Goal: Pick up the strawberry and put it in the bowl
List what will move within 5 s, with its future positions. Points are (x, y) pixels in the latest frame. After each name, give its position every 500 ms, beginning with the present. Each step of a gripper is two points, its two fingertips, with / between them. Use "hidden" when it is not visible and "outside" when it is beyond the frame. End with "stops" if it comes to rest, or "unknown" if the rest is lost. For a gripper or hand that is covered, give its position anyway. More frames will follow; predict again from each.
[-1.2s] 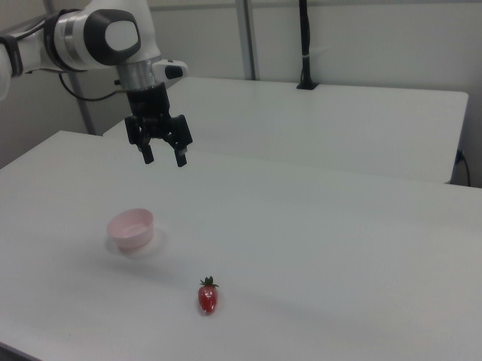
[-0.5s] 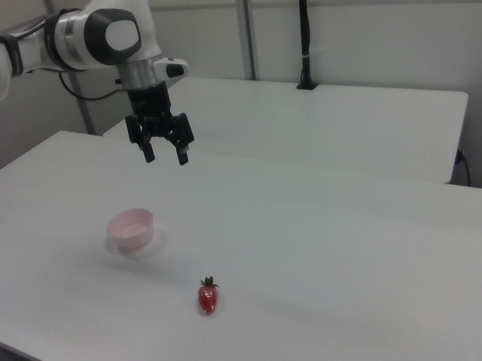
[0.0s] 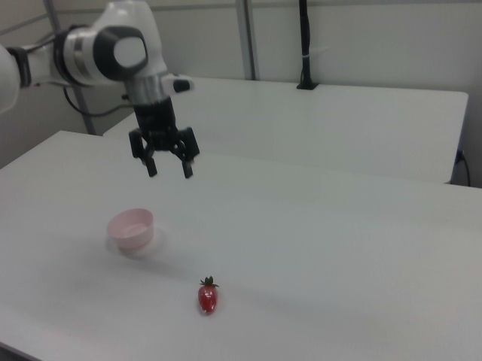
red strawberry: (208, 296) (208, 296) (208, 296) (208, 296) (207, 297) (184, 269) (157, 237) (132, 206) (133, 216) (135, 227) (136, 232)
black robot gripper: (153, 175)/(188, 177) (164, 215)/(199, 216) (175, 255)/(211, 254) (186, 293)/(221, 292) (195, 298)/(217, 296) (175, 271)/(194, 269) (149, 239)/(168, 237) (125, 207)/(143, 205) (133, 185)/(156, 186) (141, 164)/(170, 167) (145, 152)/(178, 156)

